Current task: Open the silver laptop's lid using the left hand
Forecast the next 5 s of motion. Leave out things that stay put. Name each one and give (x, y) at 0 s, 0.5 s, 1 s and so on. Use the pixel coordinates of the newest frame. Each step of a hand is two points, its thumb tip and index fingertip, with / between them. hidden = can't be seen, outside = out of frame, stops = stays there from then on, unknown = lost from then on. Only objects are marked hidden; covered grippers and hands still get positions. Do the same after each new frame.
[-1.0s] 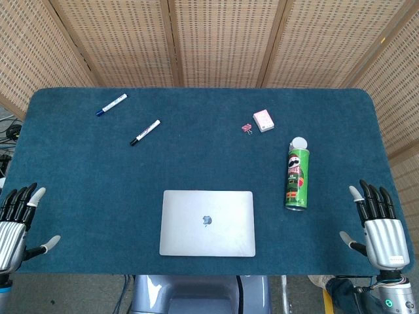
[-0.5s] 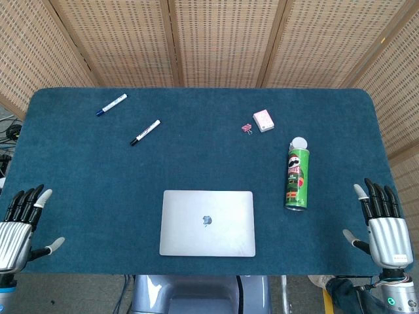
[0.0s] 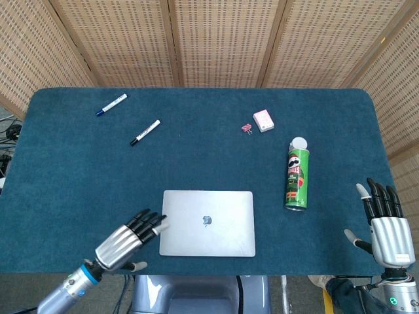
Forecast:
silver laptop: (208, 223) (208, 223) (208, 223) (208, 223) (208, 221) (210, 215) (212, 206) (213, 199) stops
left robot hand: (145, 264)/(167, 224) (191, 272)/(225, 248) (203, 261)/(236, 244) (208, 258)/(239, 242) (209, 255)/(240, 239) (209, 249)/(240, 232) (210, 234)/(239, 217) (212, 212)/(239, 191) (211, 209)/(235, 184) (210, 207)/(233, 181) (208, 203)/(230, 177)
right robot hand: (346, 231)/(358, 185) (348, 231)/(361, 184) (348, 230)/(361, 184) (348, 231)/(360, 184) (347, 231)/(359, 184) (346, 232)/(359, 185) (338, 236)/(344, 191) (318, 245)/(308, 207) (278, 234)/(262, 218) (264, 237)/(251, 221) (261, 239)/(247, 224)

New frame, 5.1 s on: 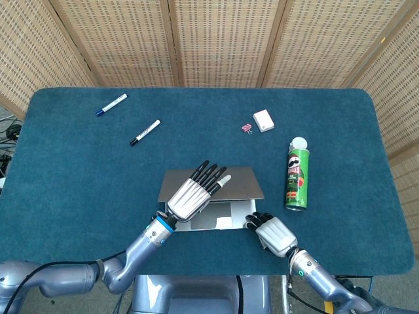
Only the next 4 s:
silver laptop: (211, 198) (211, 197) (211, 188) (209, 181) stops
left robot hand: (208, 203)/(230, 177) (196, 183)/(216, 155) (178, 157)/(193, 127) (175, 142)/(188, 113) (178, 141)/(191, 112) (169, 138)/(182, 106) (128, 143)/(135, 104) (66, 189)/(52, 145) (50, 224)/(26, 176)
right robot hand: (261, 239)/(246, 225) (262, 239)/(247, 225) (262, 239)/(247, 225) (264, 237)/(249, 223) (264, 237)/(250, 222) (267, 232)/(253, 216) (285, 213)/(272, 190) (317, 211)/(319, 174) (326, 225)/(335, 180)

